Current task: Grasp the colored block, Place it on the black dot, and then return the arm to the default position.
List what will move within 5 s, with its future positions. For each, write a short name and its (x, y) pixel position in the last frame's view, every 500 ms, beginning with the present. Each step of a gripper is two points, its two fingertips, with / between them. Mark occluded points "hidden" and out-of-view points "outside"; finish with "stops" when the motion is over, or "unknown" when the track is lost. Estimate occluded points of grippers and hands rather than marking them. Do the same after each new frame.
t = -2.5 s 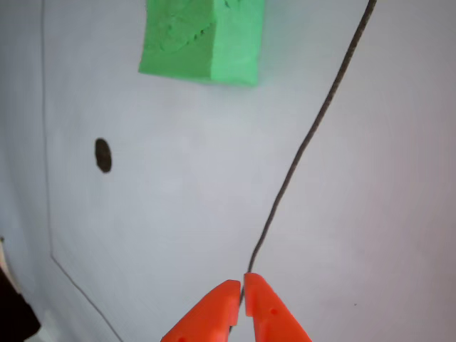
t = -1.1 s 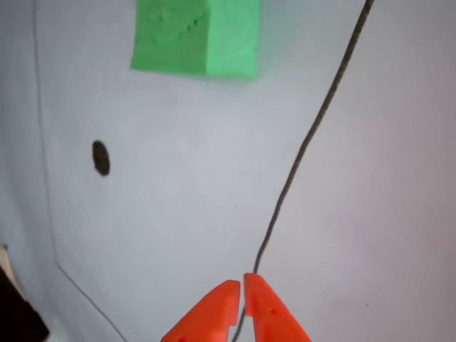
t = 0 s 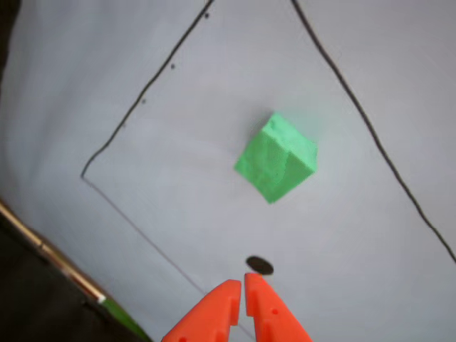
green foam block: (276, 157) (217, 161) (197, 170) (195, 156) (205, 174) (221, 198) (236, 199) (234, 206) (217, 208) (194, 224) (170, 241)
orange gripper: (237, 281)/(250, 274) (238, 279)/(252, 273) (238, 279)/(252, 272) (238, 279)/(252, 272) (238, 279)/(252, 272) (237, 278)/(252, 272) (226, 276)/(251, 272) (171, 275)/(251, 272) (54, 286)/(250, 274) (33, 292)/(250, 274) (11, 298)/(250, 274)

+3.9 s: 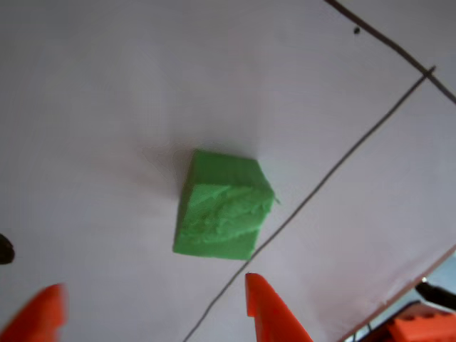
green foam block: (222, 204) (198, 221) (175, 237) (155, 261) (155, 276) (165, 282) (185, 279) (205, 276) (217, 274) stops
orange gripper: (58, 285)/(250, 274) (37, 291)/(250, 274) (16, 297)/(250, 274) (6, 300)/(250, 274) (52, 288)/(250, 274) (93, 279)/(250, 274) (120, 278)/(250, 274) (146, 277)/(251, 274) (162, 276)/(251, 274) stops

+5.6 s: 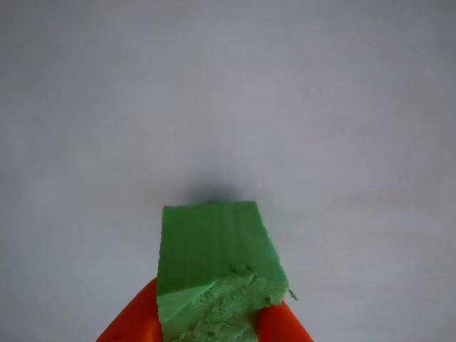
green foam block: (217, 275) (217, 275) (207, 275) (182, 284) (185, 247) (125, 180) (51, 111) (67, 117) (107, 180) (127, 227) (152, 241)
orange gripper: (162, 276)/(250, 274) (162, 276)/(250, 274) (149, 275)/(249, 274) (109, 276)/(249, 274) (98, 275)/(249, 272) (179, 273)/(250, 272) (220, 276)/(251, 272) (237, 279)/(251, 273) stops

